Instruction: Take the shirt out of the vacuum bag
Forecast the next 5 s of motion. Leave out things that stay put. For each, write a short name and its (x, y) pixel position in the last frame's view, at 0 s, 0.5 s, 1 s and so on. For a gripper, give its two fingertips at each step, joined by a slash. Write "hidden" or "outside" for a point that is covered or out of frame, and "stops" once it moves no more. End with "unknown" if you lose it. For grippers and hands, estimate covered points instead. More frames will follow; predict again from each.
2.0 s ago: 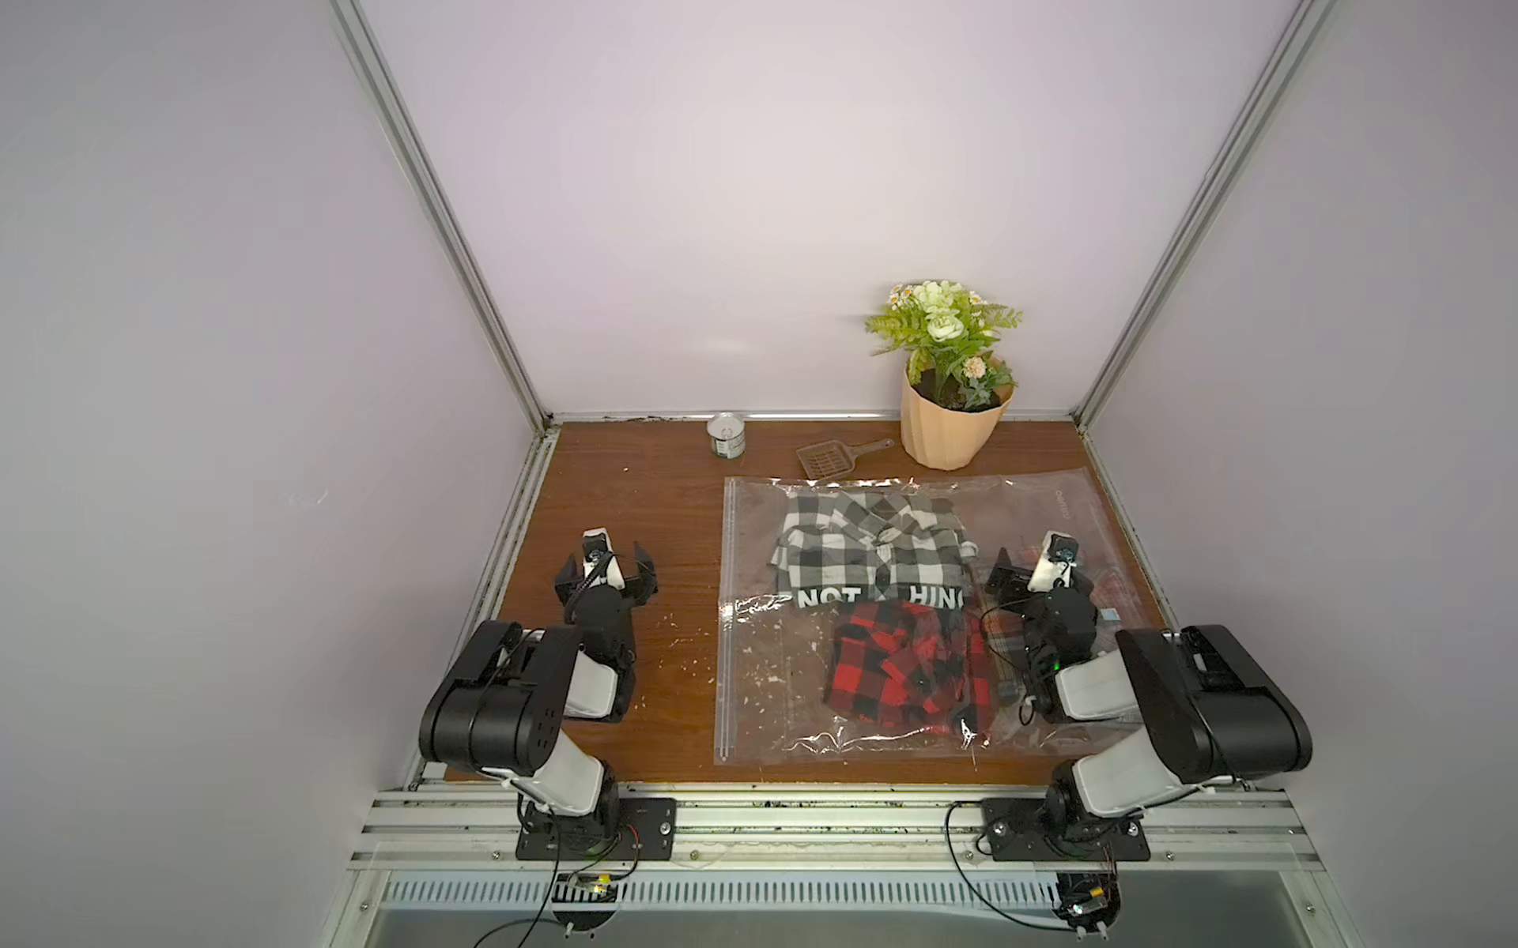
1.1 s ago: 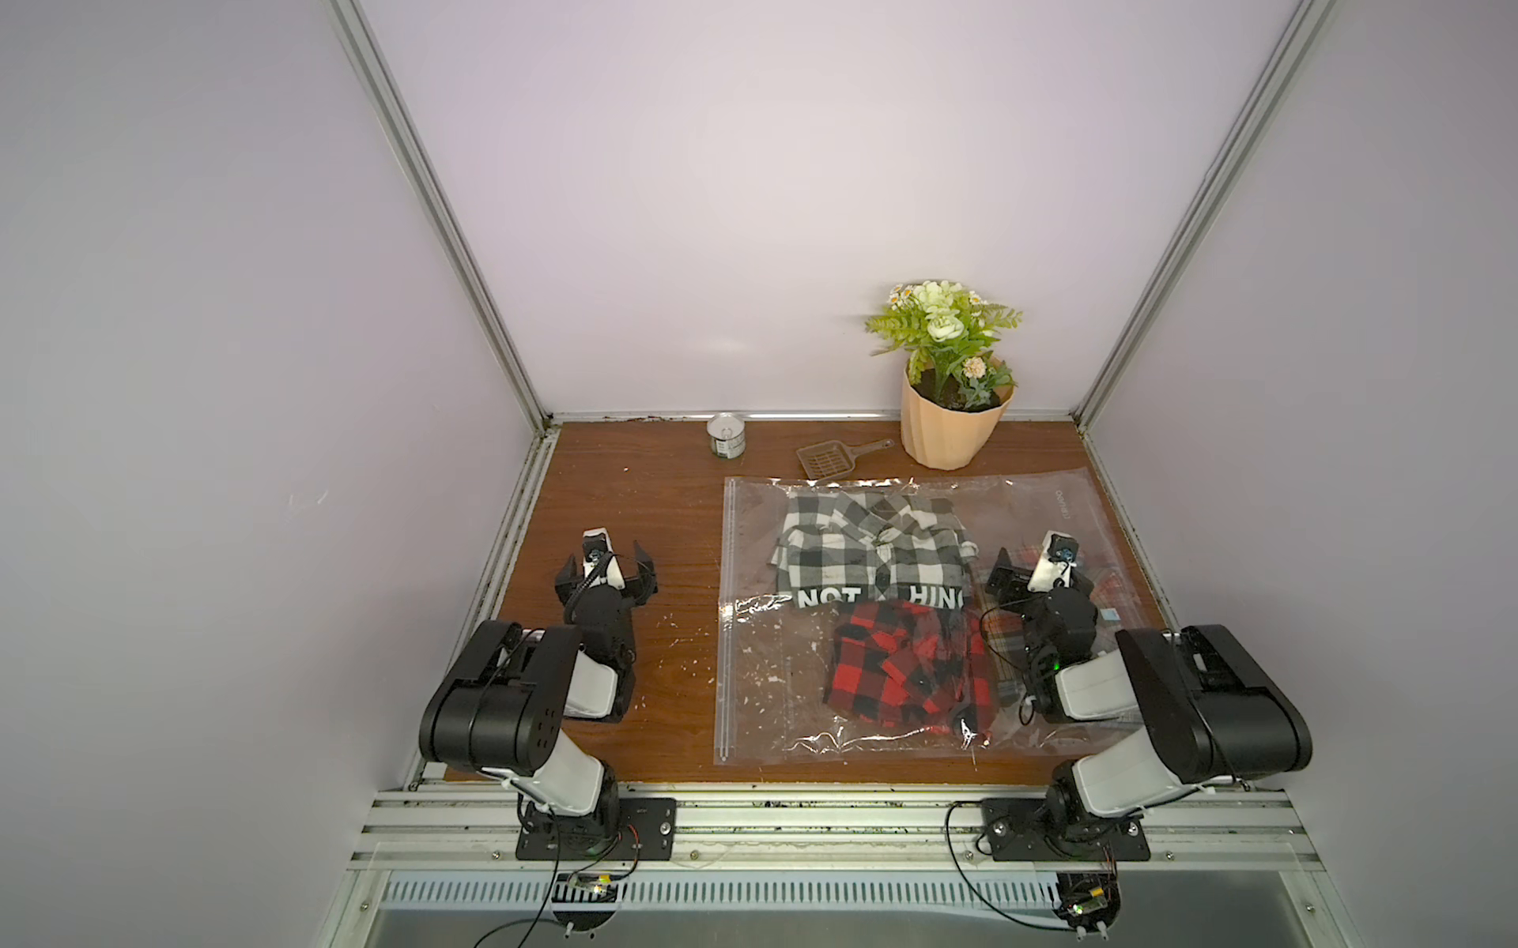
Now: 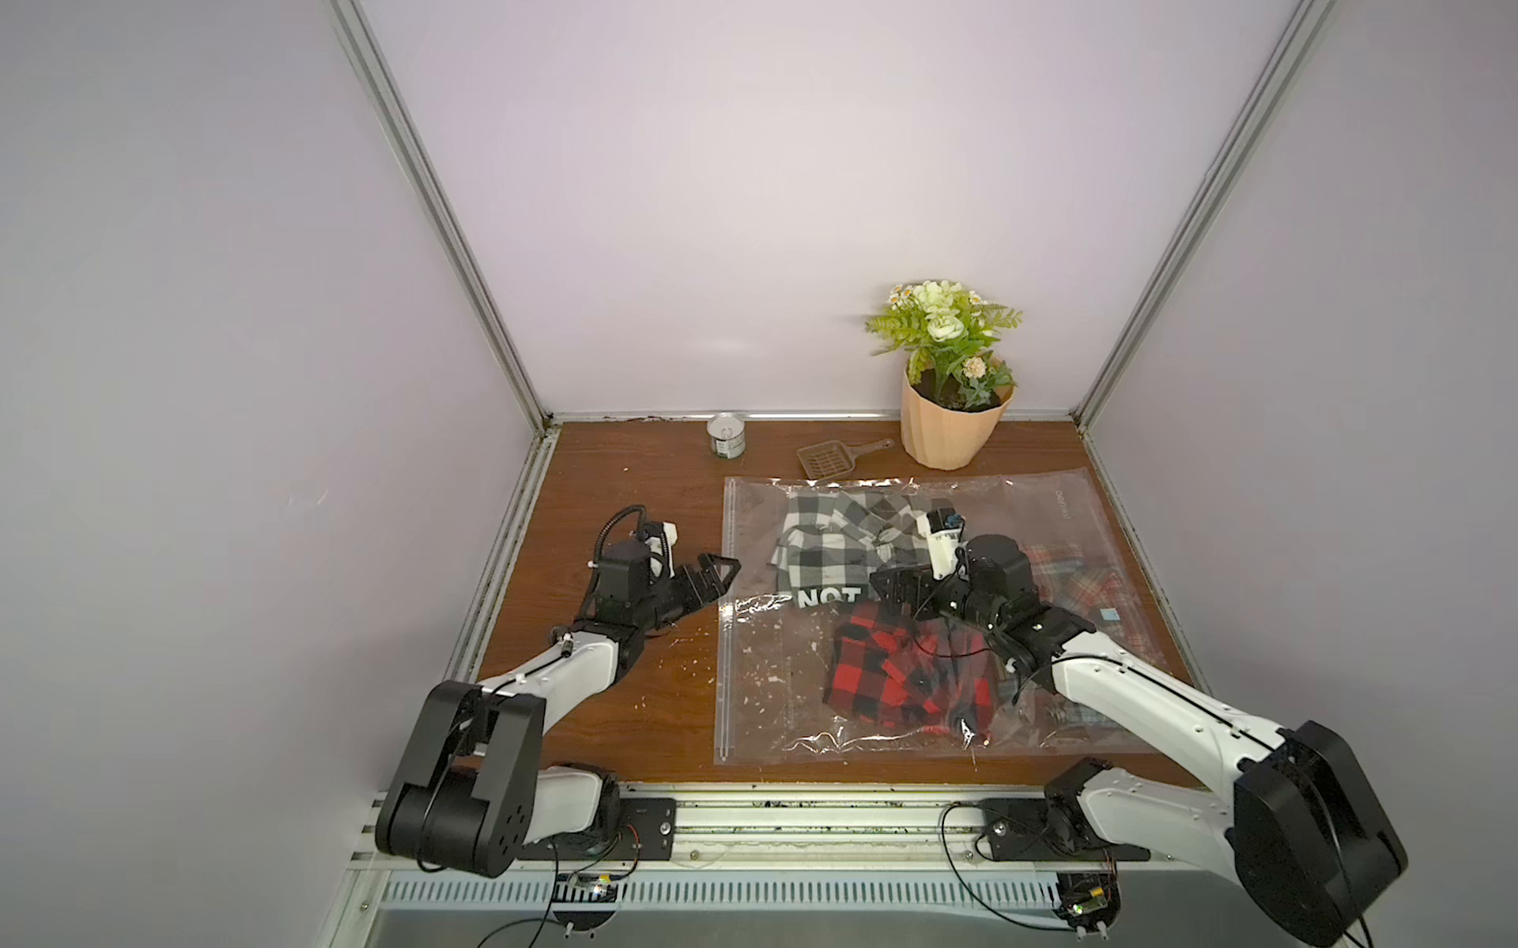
left gripper: (735, 559)/(738, 569) (754, 563)/(756, 572) (772, 567)/(774, 574) (789, 572)/(791, 580) (804, 581)/(804, 590) (812, 592)/(812, 604) (821, 604)/(821, 619) (825, 604)/(825, 619) (835, 585)/(835, 595) (804, 572)/(804, 582) (773, 559)/(773, 569)
right gripper: (870, 574)/(878, 607) (852, 594)/(861, 627) (834, 614)/(845, 647) (805, 634)/(818, 670) (761, 656)/(776, 699) (759, 653)/(768, 694) (757, 649)/(761, 690) (768, 656)/(771, 680) stops

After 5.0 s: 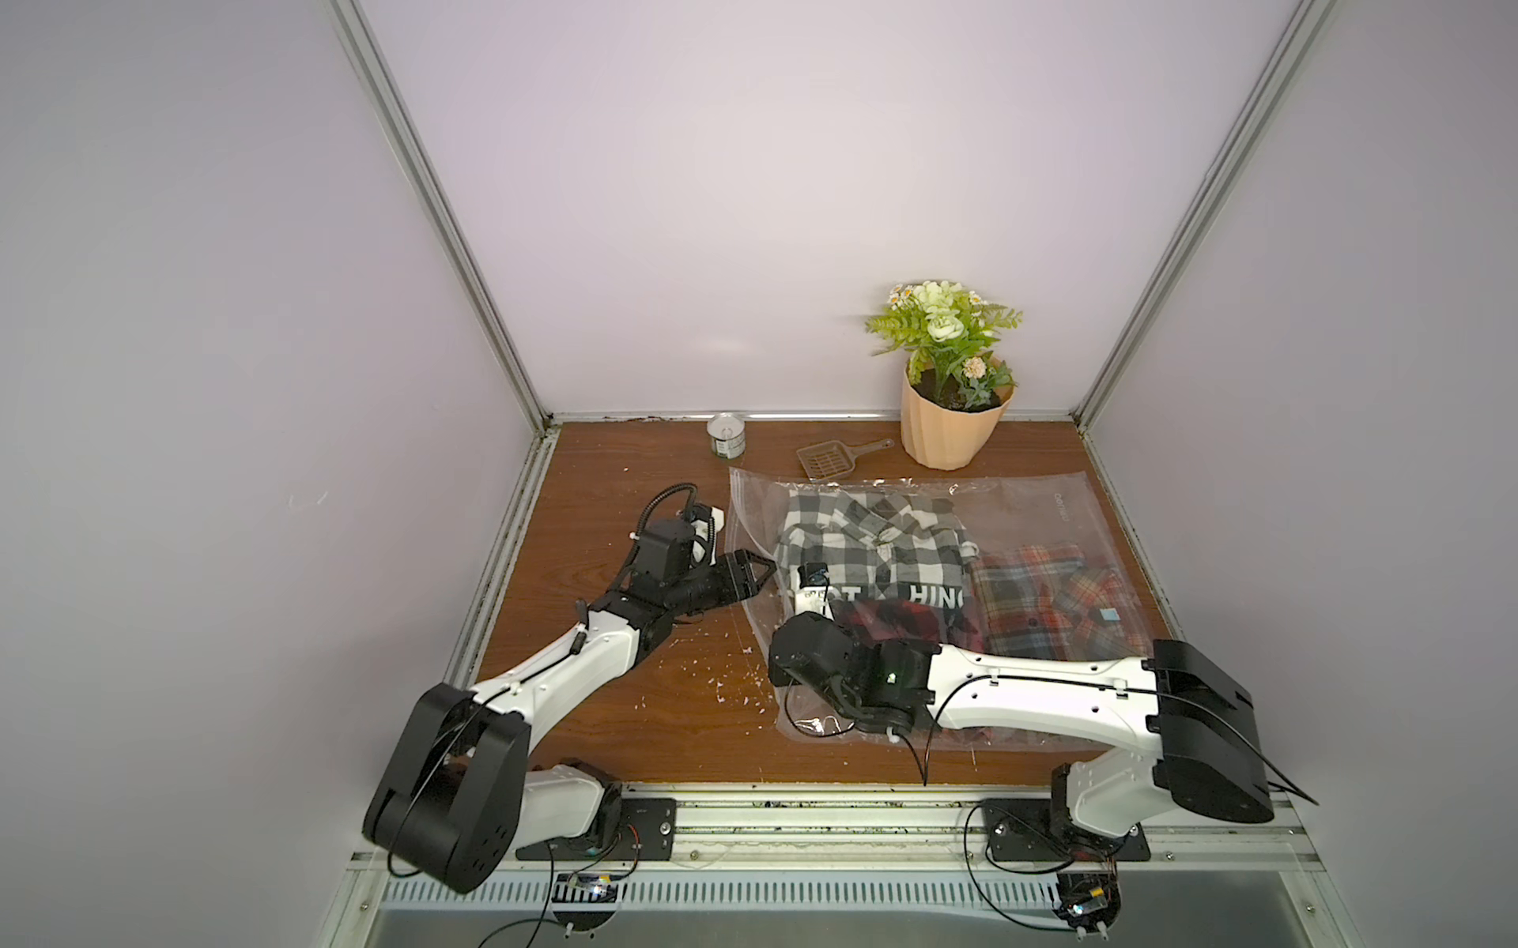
left gripper: (773, 559)/(773, 569) (754, 555)/(754, 565) (758, 561)/(758, 571) (773, 565)/(773, 578) (793, 566)/(793, 586) (796, 560)/(796, 581) (796, 554)/(796, 575) (799, 564)/(799, 585) (797, 566)/(797, 585) (802, 564)/(802, 576) (789, 564)/(789, 575)
right gripper: (771, 656)/(771, 668) (771, 656)/(771, 668) (771, 656)/(771, 668) (769, 656)/(769, 668) (767, 656)/(767, 668) (765, 657)/(765, 669) (764, 659)/(764, 671) (764, 659)/(764, 671) (764, 659)/(764, 671) (757, 654)/(759, 678) (791, 623)/(793, 650)

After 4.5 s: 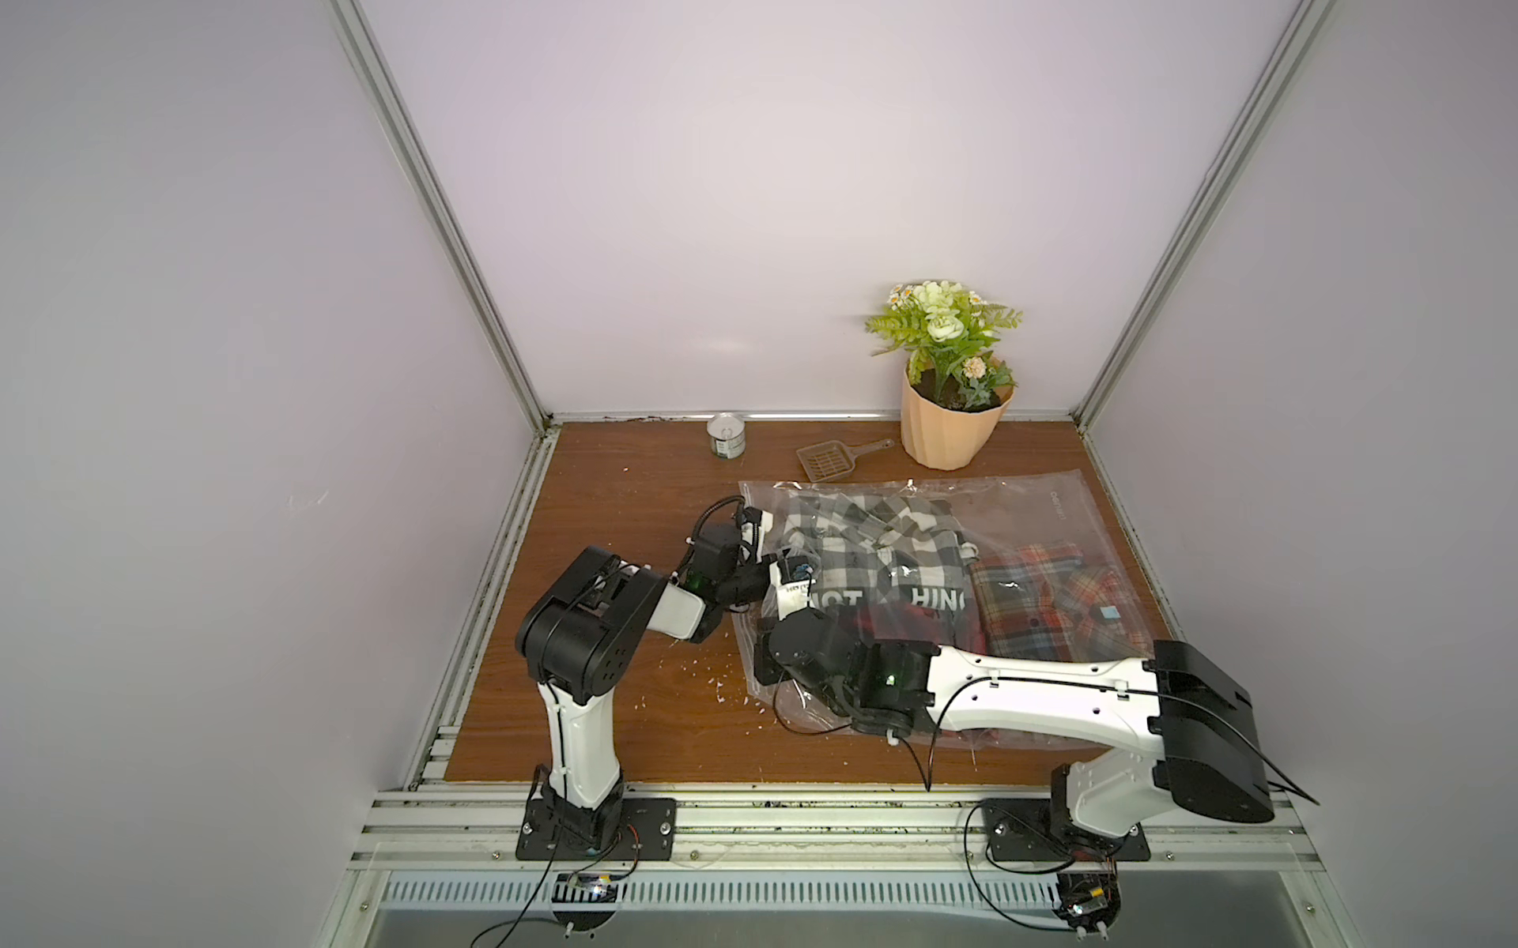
black and white checked shirt: (873, 552) (868, 555) (863, 557) (859, 559) (840, 559) (830, 559) (824, 561) (805, 568) (787, 576) (769, 591) (751, 617)
clear plastic vacuum bag: (942, 614) (939, 615) (937, 615) (934, 616) (920, 616) (911, 617) (911, 619) stops
left gripper: (802, 564)/(802, 576) (789, 564)/(789, 575) (776, 564)/(776, 574) (764, 564)/(764, 574) (750, 562)/(750, 571) (742, 562)/(742, 571) (739, 563)/(739, 573) (719, 570)/(719, 579) (700, 577)/(700, 586) (679, 587)/(680, 596) (658, 602)/(659, 611)
right gripper: (757, 654)/(759, 678) (791, 623)/(793, 650) (825, 592)/(827, 623) (859, 562)/(861, 595) (873, 568)/(873, 601) (911, 560)/(912, 586) (943, 571)/(945, 589) (948, 570)/(950, 586) (953, 569)/(955, 583) stops

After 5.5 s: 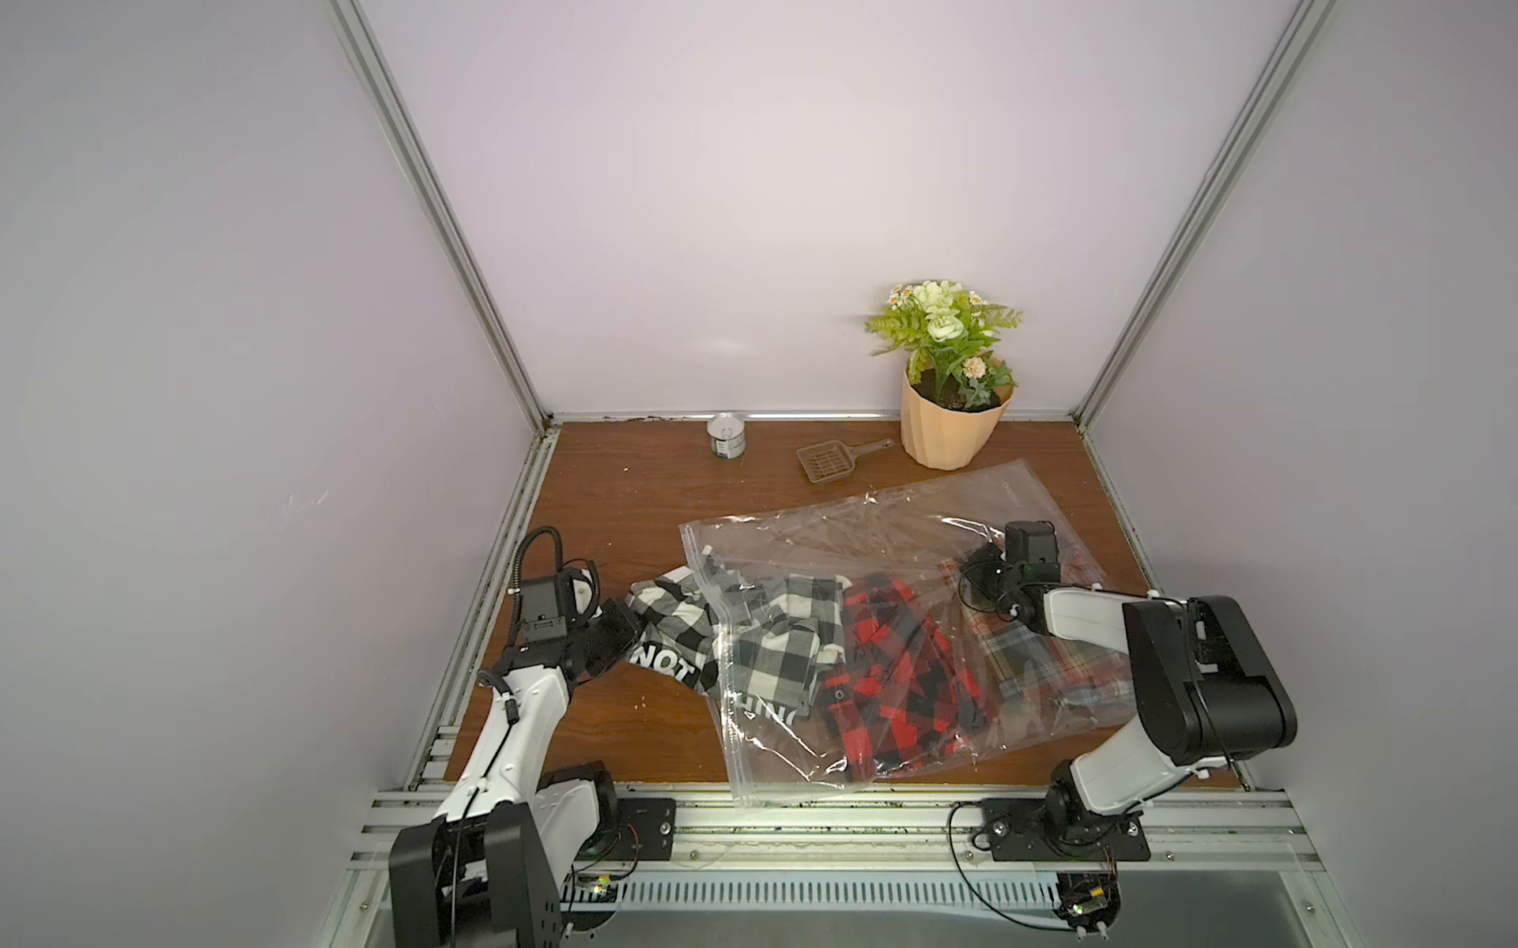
left gripper: (640, 611)/(643, 623) (619, 538)/(636, 555) (657, 531)/(669, 559) (677, 548)/(683, 579) (691, 563)/(693, 596) (681, 572)/(683, 603) (672, 580)/(672, 609) (670, 589)/(670, 611) stops
right gripper: (963, 569)/(965, 581) (961, 562)/(963, 583) (953, 538)/(956, 564) (869, 527)/(874, 555) (789, 526)/(797, 554) (729, 561)/(739, 589) (668, 595)/(681, 624) (636, 594)/(649, 621) (640, 589)/(649, 606) (667, 568)/(674, 577) (695, 529)/(702, 538)

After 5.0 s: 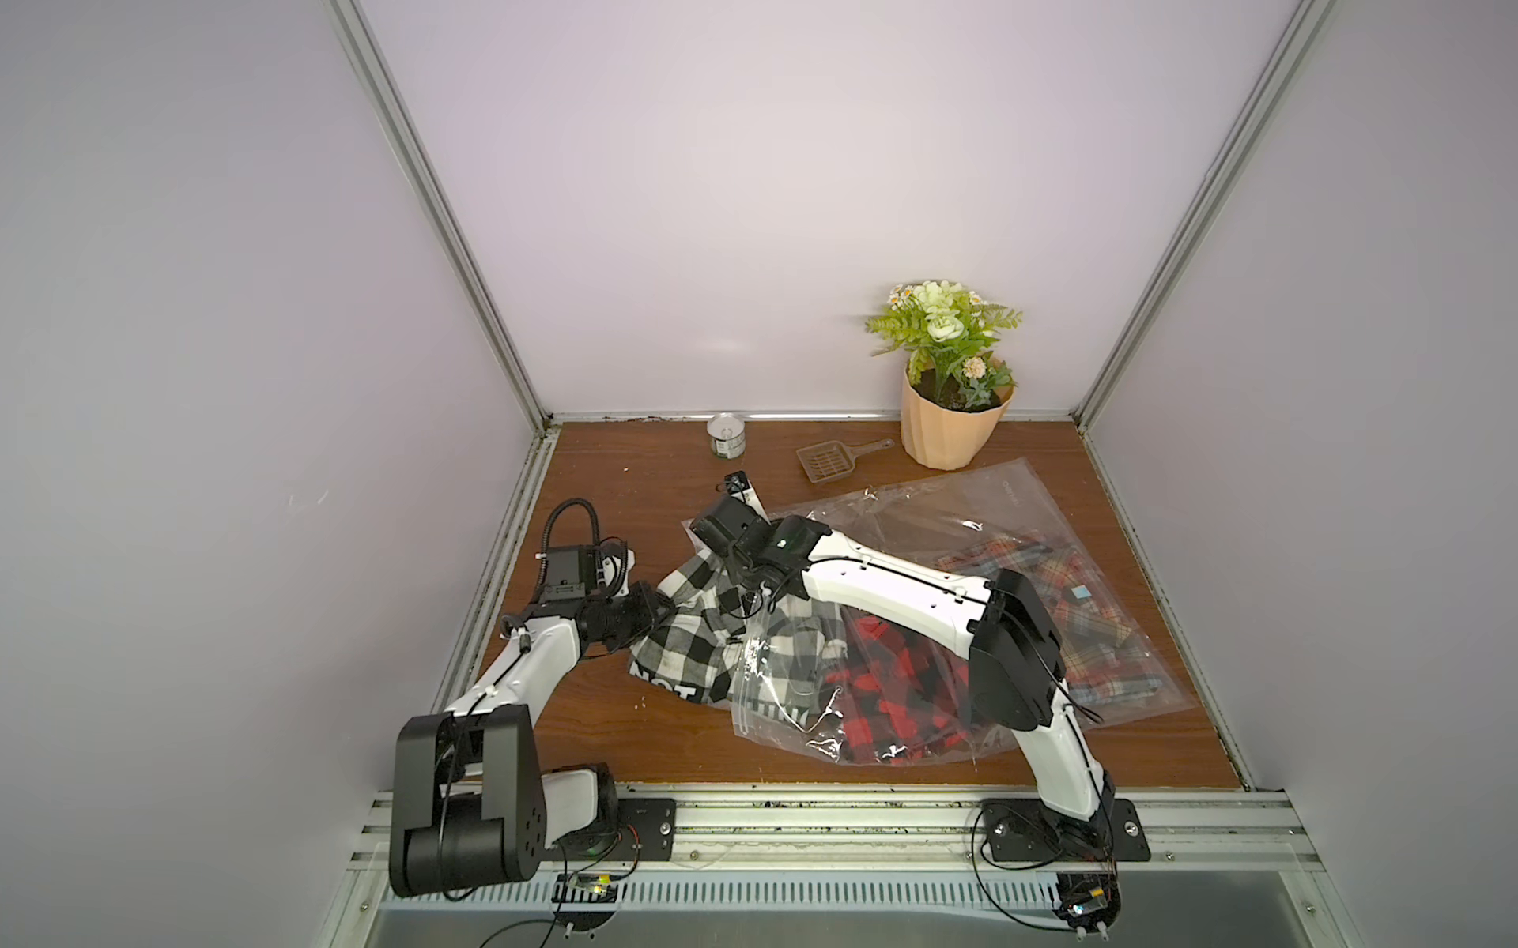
black and white checked shirt: (740, 638) (723, 628) (671, 611) (648, 607) (624, 610) (616, 612) (614, 614) (615, 614) (618, 605) (622, 560) (626, 519)
left gripper: (669, 600)/(669, 609) (648, 604)/(648, 614) (600, 583)/(602, 592) (572, 574)/(574, 583) (550, 579)/(553, 588) (540, 558)/(549, 575) (562, 499)/(582, 529) (656, 560)/(662, 592) (662, 592)/(665, 610) (666, 551)/(668, 566) (669, 514)/(672, 526)
right gripper: (695, 529)/(702, 538) (709, 519)/(716, 529) (723, 517)/(731, 526) (735, 512)/(742, 521) (760, 505)/(767, 514) (777, 503)/(784, 513) (786, 515)/(794, 525) (802, 550)/(809, 559) (804, 561)/(811, 569) (803, 572)/(810, 579) (801, 581)/(808, 588)

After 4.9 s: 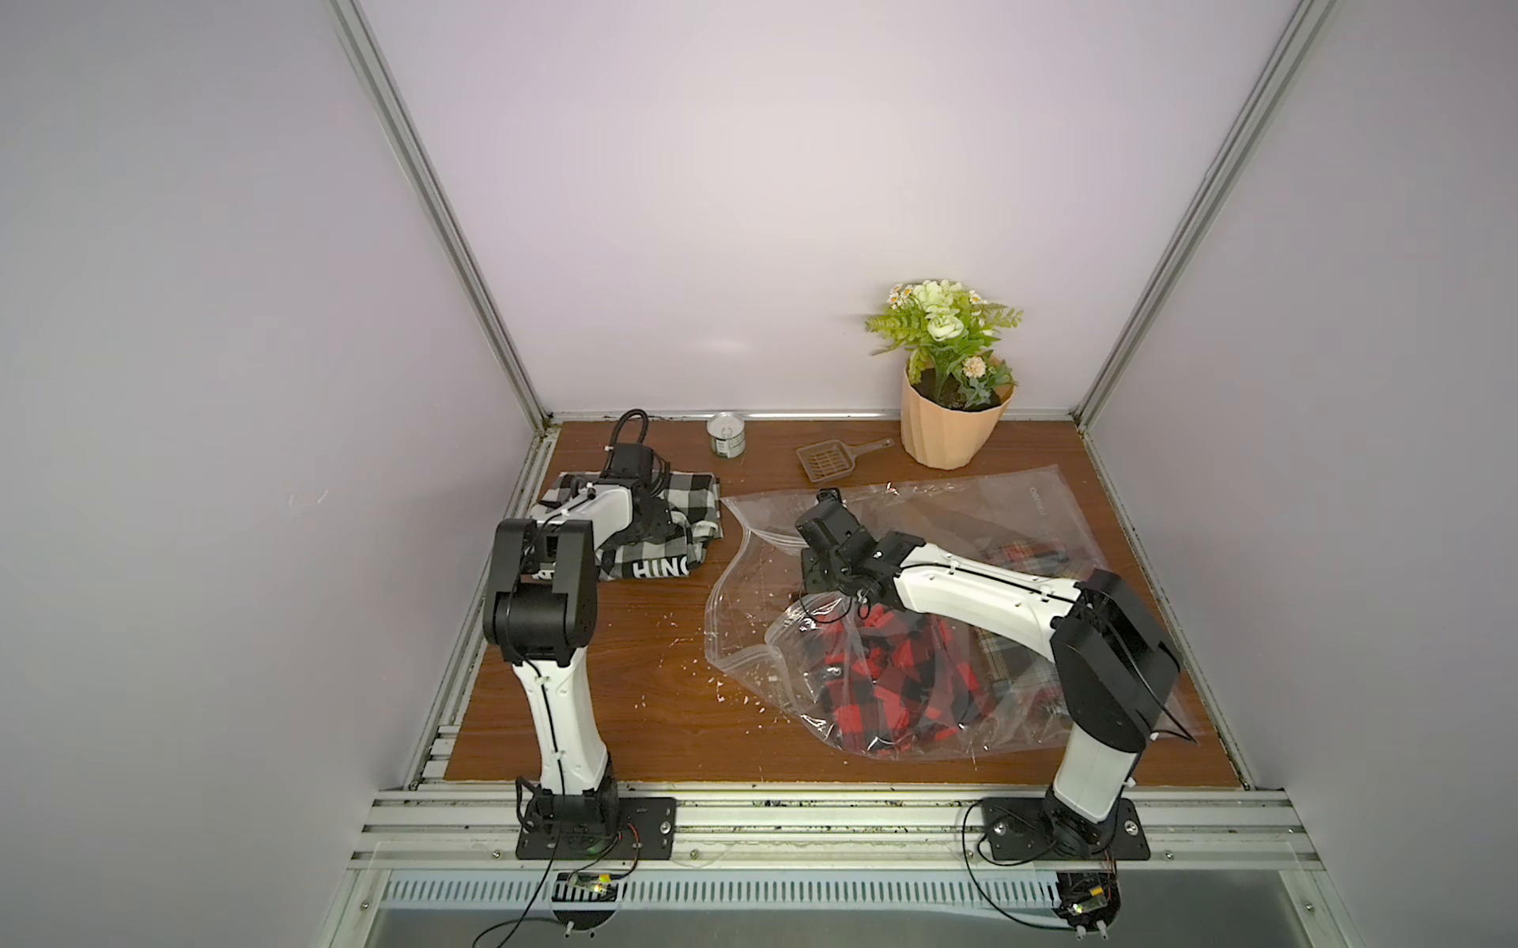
black and white checked shirt: (626, 524) (623, 498) stops
left gripper: (669, 519)/(671, 531) (671, 494)/(673, 505) (668, 483)/(672, 498) (659, 460)/(667, 483) (676, 502)/(687, 534) (726, 550)/(733, 583) (774, 580)/(777, 611) (793, 600)/(794, 630) (804, 615)/(802, 643) (810, 621)/(807, 649) (815, 624)/(811, 652)

